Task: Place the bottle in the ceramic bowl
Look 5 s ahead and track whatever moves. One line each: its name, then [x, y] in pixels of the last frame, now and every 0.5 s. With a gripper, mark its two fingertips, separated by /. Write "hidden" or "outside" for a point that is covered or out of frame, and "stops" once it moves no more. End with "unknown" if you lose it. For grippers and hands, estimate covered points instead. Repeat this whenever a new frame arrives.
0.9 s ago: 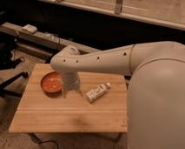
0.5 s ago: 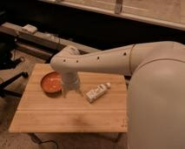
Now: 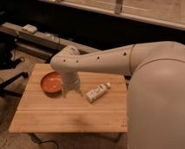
robot's right gripper: [65, 98]/[83, 96] [65, 98]/[83, 96] [71, 97]/[88, 96] [81, 91]/[96, 91] [85, 89]/[101, 90] [86, 89]/[102, 91] [88, 92]/[102, 95] [87, 91]/[102, 94] [88, 92]/[102, 94] [88, 92]/[102, 95] [89, 93]/[103, 96]

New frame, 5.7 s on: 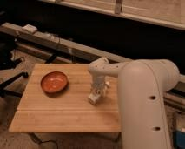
small white bottle: [99, 93] [98, 93] [97, 91] [89, 88] [79, 84] [68, 81] [58, 80] [51, 79] [47, 76] [52, 75] [54, 81]
robot's right gripper: [91, 94]/[105, 97] [94, 95]/[101, 97] [96, 94]/[98, 94] [91, 90]/[92, 90] [79, 86]/[80, 86] [68, 82]/[69, 82] [58, 82]/[59, 82] [51, 81]/[52, 81] [42, 82]/[52, 77] [44, 79]/[61, 72] [46, 78]/[63, 73]

